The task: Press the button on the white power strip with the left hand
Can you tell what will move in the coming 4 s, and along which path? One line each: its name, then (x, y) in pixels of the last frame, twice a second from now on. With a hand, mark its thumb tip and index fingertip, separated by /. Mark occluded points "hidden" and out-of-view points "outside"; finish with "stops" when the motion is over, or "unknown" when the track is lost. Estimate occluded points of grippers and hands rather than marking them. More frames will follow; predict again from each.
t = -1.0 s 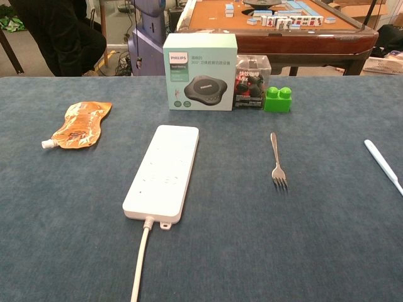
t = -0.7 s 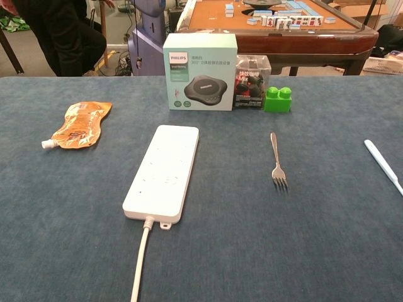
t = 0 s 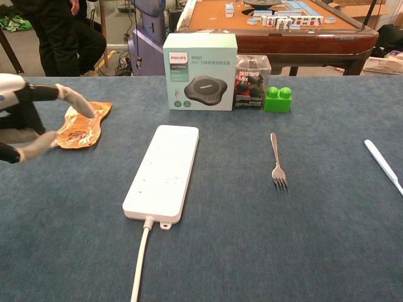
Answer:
white and black robot hand: (55, 134)/(92, 116) (119, 168)/(161, 163) (116, 182)/(153, 181) (118, 189)/(153, 187) (119, 193)/(155, 191) (118, 198)/(154, 195) (118, 188)/(153, 184) (40, 123)/(79, 109) outside

